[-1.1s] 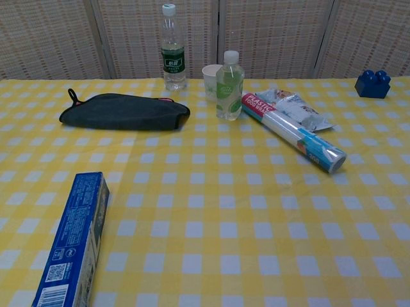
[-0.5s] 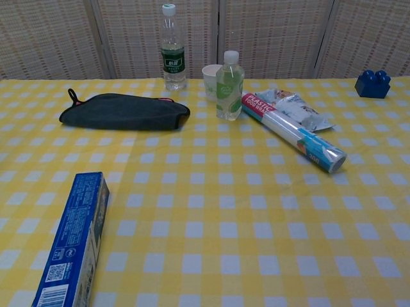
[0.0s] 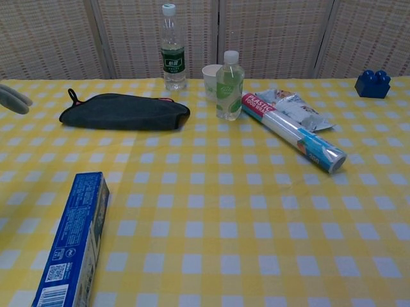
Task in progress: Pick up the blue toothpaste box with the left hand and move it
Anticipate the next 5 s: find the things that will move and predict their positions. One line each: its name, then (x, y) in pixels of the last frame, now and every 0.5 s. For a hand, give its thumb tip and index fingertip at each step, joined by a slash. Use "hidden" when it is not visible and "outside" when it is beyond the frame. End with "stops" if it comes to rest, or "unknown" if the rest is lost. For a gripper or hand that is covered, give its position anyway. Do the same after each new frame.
blue toothpaste box: (74, 246) (74, 246) (72, 246) (54, 240) (33, 233) (32, 233) (32, 233) (25, 236) (37, 191) (40, 128) (28, 87)
left robot hand: (0, 157)/(28, 112) (88, 210)/(130, 169) (105, 223)/(123, 198) (69, 208)/(69, 194) (25, 192)/(26, 181) (3, 189)/(23, 171) (0, 204)/(30, 187) (0, 222)/(20, 200) (7, 193)/(14, 162) (12, 126)/(15, 97) (0, 75)/(1, 48)

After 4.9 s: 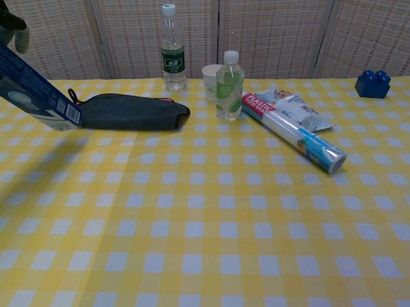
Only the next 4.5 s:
blue toothpaste box: (29, 88) (26, 84) (22, 65) (9, 32) (4, 17) (7, 23) (10, 54) (27, 64) (50, 98) (66, 149)
white patterned toothpaste tube: hidden (49, 109) (56, 107) (64, 98) (66, 98) (67, 97) (66, 99) (66, 145) (66, 163) (66, 163)
left robot hand: (0, 77)/(1, 50) (0, 70)/(0, 41) (0, 48)/(0, 18) (0, 14)/(0, 3) (0, 0)/(0, 0) (0, 6)/(0, 1) (0, 38)/(0, 5) (2, 52)/(0, 19) (24, 92)/(24, 59) (36, 142)/(43, 109)

